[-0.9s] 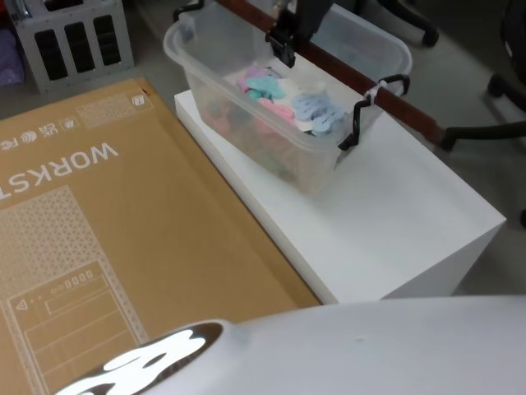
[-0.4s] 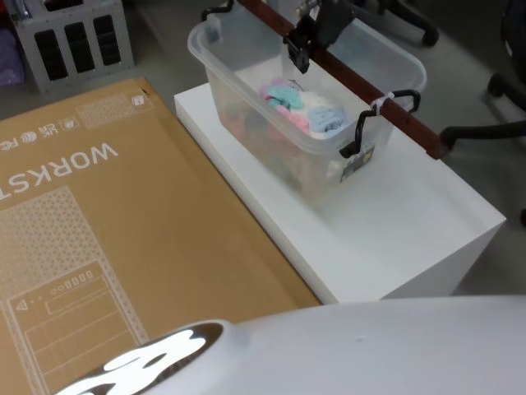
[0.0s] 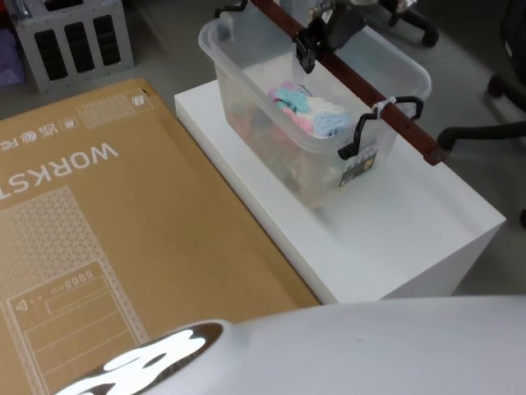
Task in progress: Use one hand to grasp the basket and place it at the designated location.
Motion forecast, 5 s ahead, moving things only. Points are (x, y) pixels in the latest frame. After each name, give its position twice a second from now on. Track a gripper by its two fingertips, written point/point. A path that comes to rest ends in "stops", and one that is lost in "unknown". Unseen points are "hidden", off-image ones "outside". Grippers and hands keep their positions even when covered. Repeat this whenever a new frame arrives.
clear plastic basket with wooden handle: (315, 97) (319, 91) (345, 98) (358, 96) (371, 95) (369, 102) (363, 111) (361, 116) (363, 120) (363, 119) (363, 115)
black robot gripper: (308, 72)/(317, 65) (312, 64)/(321, 58) (337, 69)/(346, 63) (350, 70)/(359, 63) (363, 70)/(372, 63) (362, 78)/(371, 71) (356, 88)/(365, 82) (354, 97)/(364, 90) (355, 105)/(364, 98) (343, 112)/(378, 100) (340, 108)/(383, 94)

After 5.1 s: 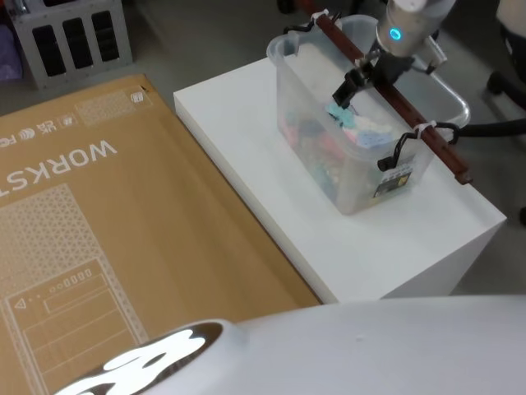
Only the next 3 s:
black robot gripper: (340, 106)/(384, 92) (346, 84)/(397, 61) (349, 69)/(396, 45) (356, 58)/(387, 38) (359, 52)/(373, 36) (359, 40)/(367, 29) (368, 30)/(376, 20)

